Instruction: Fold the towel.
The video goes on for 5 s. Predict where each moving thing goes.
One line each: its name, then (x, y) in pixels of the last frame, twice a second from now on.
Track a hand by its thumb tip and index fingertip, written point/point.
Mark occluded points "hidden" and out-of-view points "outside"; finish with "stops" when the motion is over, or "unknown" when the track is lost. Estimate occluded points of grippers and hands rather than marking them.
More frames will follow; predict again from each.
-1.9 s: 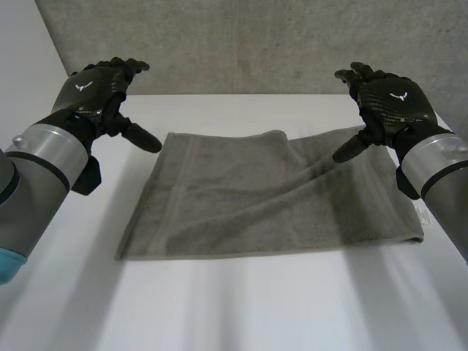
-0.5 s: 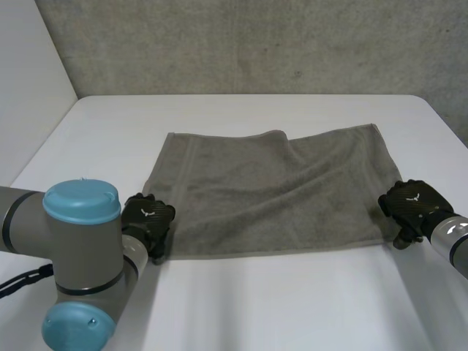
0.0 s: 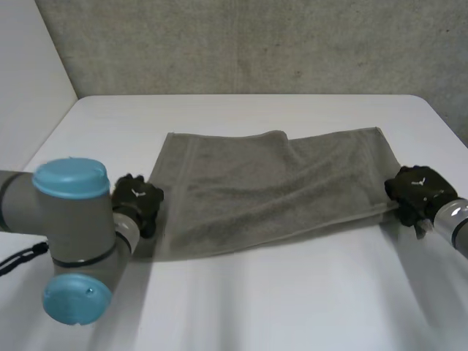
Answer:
grey towel: (268, 190) (264, 187) (264, 186) (264, 186) (266, 184) (269, 181) (262, 125) (252, 57) (250, 111) (261, 190) (271, 197)
left hand: (148, 234)/(159, 201) (142, 221)/(153, 183) (152, 247)/(168, 209) (153, 248)/(168, 210) (156, 256)/(169, 218) (142, 222)/(151, 191) (124, 141)/(133, 119) (106, 49)/(114, 35) (115, 119)/(124, 99) (118, 203)/(129, 181) (122, 171)/(131, 153)
right hand: (404, 221)/(389, 192) (397, 186)/(390, 164) (396, 180)/(393, 160) (396, 180)/(393, 160) (397, 180)/(392, 160) (392, 198)/(380, 178) (392, 144)/(380, 121) (395, 73)/(383, 45) (384, 138)/(368, 112) (404, 222)/(384, 200) (400, 194)/(383, 174)

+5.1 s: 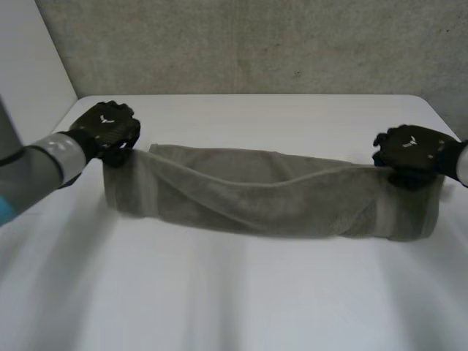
grey towel: (273, 195) (269, 186) (271, 181) (267, 184) (269, 185) (269, 185) (277, 185) (296, 187) (259, 190) (251, 191) (252, 192)
left hand: (124, 157)/(134, 140) (142, 157)/(152, 131) (151, 156)/(160, 127) (137, 161)/(151, 101) (126, 217)/(145, 161) (130, 220)/(148, 173) (128, 208)/(146, 169) (120, 200)/(137, 145) (118, 178)/(127, 117) (156, 181)/(167, 118) (178, 208)/(193, 149)
right hand: (392, 180)/(377, 160) (379, 168)/(365, 143) (374, 164)/(362, 135) (391, 167)/(380, 108) (394, 230)/(375, 175) (401, 228)/(387, 192) (420, 210)/(405, 180) (430, 167)/(419, 138) (237, 197)/(218, 168) (277, 196)/(248, 147) (317, 218)/(302, 178)

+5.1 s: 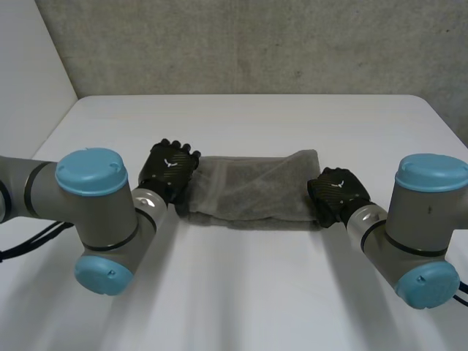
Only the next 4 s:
grey towel: (252, 192) (252, 192) (252, 192) (255, 191) (268, 190) (254, 196) (243, 200) stops
left hand: (181, 214)/(197, 156) (183, 217)/(196, 157) (190, 215)/(198, 151) (192, 229)/(199, 168) (192, 229)/(199, 167) (190, 206)/(196, 142) (194, 193)/(199, 129) (217, 213)/(224, 157) (211, 210)/(220, 151)
right hand: (322, 224)/(311, 188) (337, 224)/(330, 189) (323, 221)/(323, 185) (326, 212)/(320, 183) (336, 161)/(328, 129) (279, 186)/(261, 129) (241, 209)/(220, 133) (274, 214)/(267, 153) (276, 208)/(263, 147)

